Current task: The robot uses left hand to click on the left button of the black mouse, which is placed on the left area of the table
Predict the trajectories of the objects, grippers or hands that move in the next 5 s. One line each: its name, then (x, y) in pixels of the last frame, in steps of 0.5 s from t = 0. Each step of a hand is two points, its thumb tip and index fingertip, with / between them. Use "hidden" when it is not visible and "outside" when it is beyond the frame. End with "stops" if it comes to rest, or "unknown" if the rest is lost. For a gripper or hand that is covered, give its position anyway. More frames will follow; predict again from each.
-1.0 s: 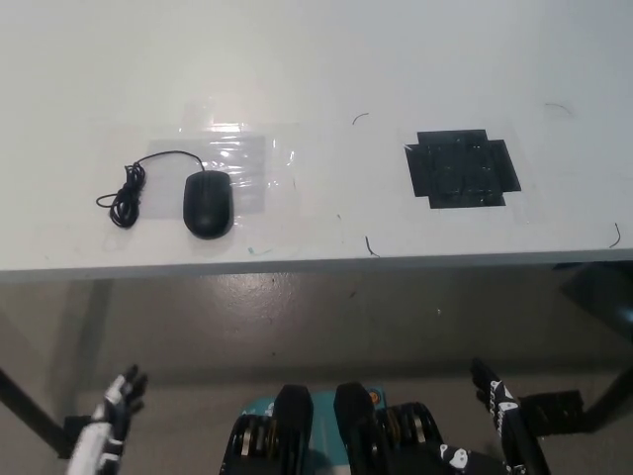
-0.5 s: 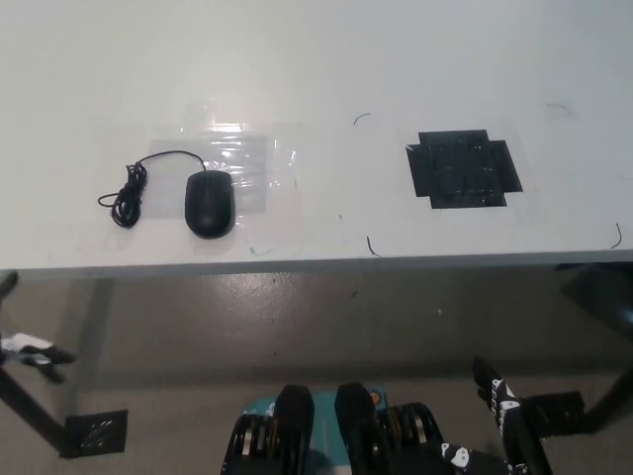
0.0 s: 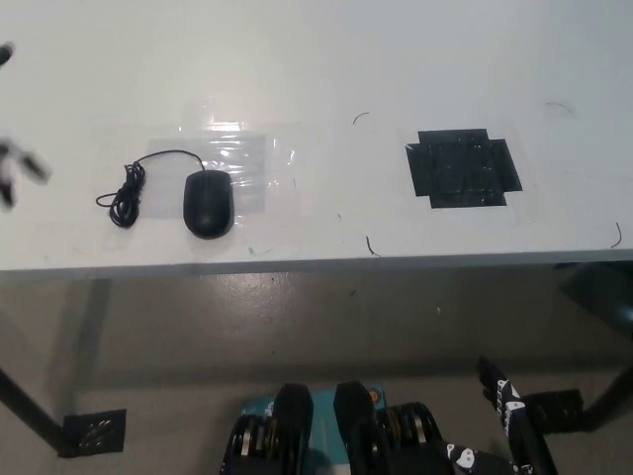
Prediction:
black wired mouse: (207, 204) (207, 204) (207, 204) (207, 204) (207, 204) (207, 204) (207, 204) (206, 211) (207, 235) (214, 235) (223, 231)
left robot hand: (10, 48)/(46, 178) (157, 40)/(135, 131) (170, 52)/(152, 106) (201, 88)/(174, 121) (226, 128)/(190, 154) (229, 130)/(188, 152) (235, 141)/(193, 161) (245, 151)/(201, 176) (242, 177)/(190, 218) (240, 155)/(192, 193) (233, 68)/(210, 93)
right robot hand: (442, 447)/(482, 358) (444, 451)/(485, 364) (443, 446)/(487, 361) (444, 441)/(490, 356) (443, 438)/(492, 354) (443, 436)/(494, 352) (444, 436)/(494, 352) (444, 434)/(494, 350) (442, 429)/(493, 344) (441, 428)/(493, 343) (442, 433)/(494, 348)

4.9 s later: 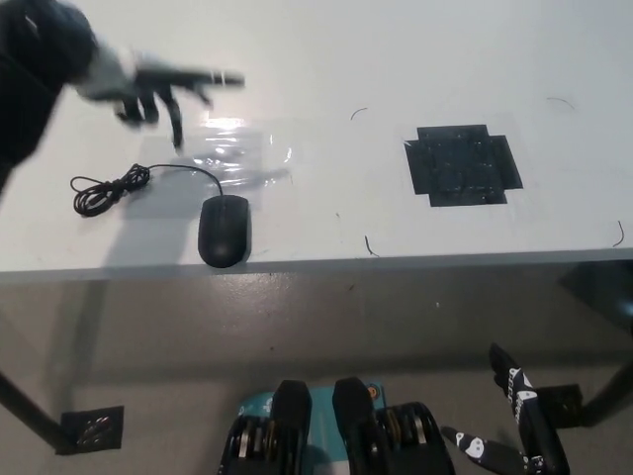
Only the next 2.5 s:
left robot hand: (242, 80)/(211, 106) (195, 18)/(206, 40) (205, 396)/(158, 463) outside (204, 405)/(213, 419) (165, 393)/(175, 403)
right robot hand: (441, 430)/(494, 345) (444, 443)/(494, 358) (448, 463)/(496, 378) (494, 390)/(494, 407) (488, 392)/(486, 402) (481, 387)/(479, 397)

